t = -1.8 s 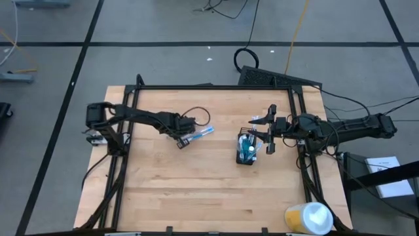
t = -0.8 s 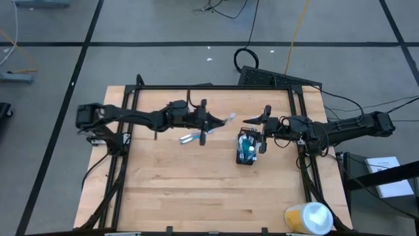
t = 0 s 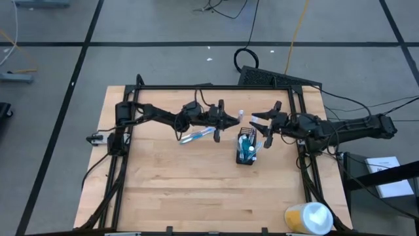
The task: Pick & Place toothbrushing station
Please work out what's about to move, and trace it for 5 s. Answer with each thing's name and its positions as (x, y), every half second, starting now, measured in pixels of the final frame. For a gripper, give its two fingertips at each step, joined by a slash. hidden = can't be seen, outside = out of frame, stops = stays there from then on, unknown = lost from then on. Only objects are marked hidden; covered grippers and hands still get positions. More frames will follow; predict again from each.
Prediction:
purple and white toothbrush: (234, 123) (245, 129) (245, 128) (245, 128) (246, 127) (246, 127) (246, 127) (247, 127) (247, 127) (244, 124) (243, 122)
robot's left gripper: (239, 122)/(239, 122) (246, 128)/(246, 129) (246, 124)/(246, 124) (246, 125)/(246, 126) (245, 122)/(244, 128) (244, 116)/(243, 125) (246, 115)/(245, 124) (252, 118)/(252, 126) (252, 117)/(252, 122) (249, 111)/(249, 112) (247, 118)/(247, 118)
robot's right gripper: (250, 121)/(252, 114) (243, 119)/(246, 112) (243, 122)/(245, 116) (244, 120)/(244, 119) (244, 120)/(244, 120) (244, 121)/(244, 120) (243, 123)/(243, 122) (243, 122)/(243, 122) (243, 123)/(243, 122) (247, 125)/(249, 119) (260, 119)/(262, 112)

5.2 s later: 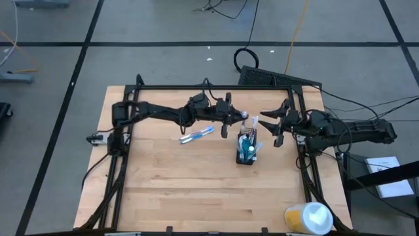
robot's left gripper: (248, 117)/(248, 118) (249, 120)/(249, 120) (249, 124)/(249, 125) (249, 127)/(249, 127) (248, 121)/(249, 126) (248, 115)/(250, 124) (234, 107)/(236, 117) (195, 122)/(198, 130) (184, 128)/(188, 135) (182, 131)/(186, 138) (183, 135)/(183, 135)

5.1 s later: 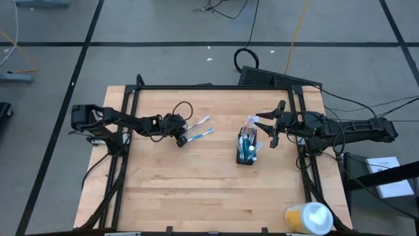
gray and white toothbrush: (194, 125) (204, 119) (211, 119) (227, 124) (231, 123) (232, 123) (233, 125) (233, 124) (234, 122) (238, 120) (241, 122)
robot's left gripper: (182, 134)/(182, 135) (196, 124)/(196, 125) (210, 120)/(210, 121) (230, 126)/(230, 126) (231, 125)/(231, 126) (228, 120)/(229, 129) (239, 117)/(239, 129) (240, 119)/(240, 127) (241, 120)/(241, 120) (244, 115)/(244, 115) (248, 119)/(248, 119)
robot's right gripper: (254, 121)/(256, 114) (254, 121)/(256, 114) (240, 122)/(242, 115) (229, 126)/(231, 117) (229, 123)/(229, 122) (229, 123)/(229, 122) (228, 127)/(228, 126) (228, 128)/(228, 127) (229, 128)/(230, 126) (250, 129)/(250, 118) (252, 129)/(252, 118)

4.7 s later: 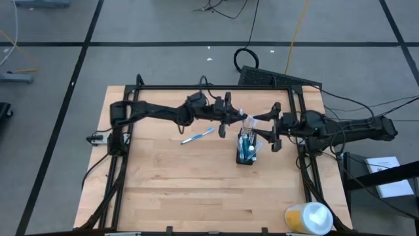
gray and white toothbrush: (240, 120) (242, 123) (242, 127) (243, 128) (244, 129) (245, 129) (247, 126) (247, 121) stops
robot's left gripper: (247, 117)/(247, 117) (248, 120)/(248, 120) (248, 123)/(248, 123) (248, 126)/(248, 126) (249, 128)/(249, 128) (248, 125)/(249, 127) (248, 122)/(249, 129) (248, 117)/(249, 126) (245, 120)/(246, 131) (250, 108)/(251, 119) (254, 107)/(254, 117)

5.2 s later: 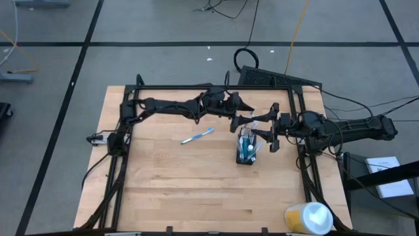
blue and white toothbrush: (197, 136) (197, 136) (197, 136) (197, 136) (197, 136) (196, 133) (204, 134) (209, 127) (217, 127) (225, 128) (227, 129)
robot's left gripper: (254, 111)/(254, 120) (252, 114)/(250, 123) (214, 130)/(214, 140) (188, 134)/(192, 142) (189, 136)/(193, 145) (190, 140)/(190, 140) (202, 136)/(202, 136) (212, 128)/(212, 128) (216, 123)/(216, 124) (230, 129)/(230, 130) (230, 130)/(230, 130)
robot's right gripper: (251, 129)/(252, 119) (251, 129)/(252, 119) (251, 130)/(251, 120) (251, 130)/(251, 120) (250, 130)/(251, 120) (250, 130)/(251, 120) (248, 131)/(249, 121) (237, 131)/(238, 121) (223, 133)/(224, 123) (217, 134)/(219, 125) (218, 133)/(218, 132)

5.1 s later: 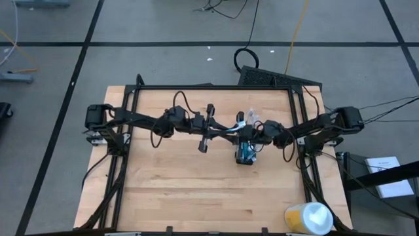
blue and white toothbrush: (227, 130) (229, 132) (230, 133) (230, 133) (230, 132) (230, 132) (234, 136) (238, 141) (240, 145) (241, 149) (241, 151)
robot's left gripper: (230, 130)/(230, 131) (230, 130)/(230, 131) (239, 129)/(237, 138) (238, 130)/(236, 137) (234, 132)/(234, 135) (235, 132)/(235, 133) (235, 155)/(235, 156) (245, 148)/(244, 148) (244, 149)/(244, 149) (245, 151)/(245, 151) (244, 152)/(244, 153)
robot's right gripper: (217, 134)/(217, 133) (226, 136)/(226, 135) (226, 138)/(226, 137) (227, 138)/(227, 137) (226, 138)/(226, 137) (227, 138)/(227, 137) (245, 133)/(245, 124) stops

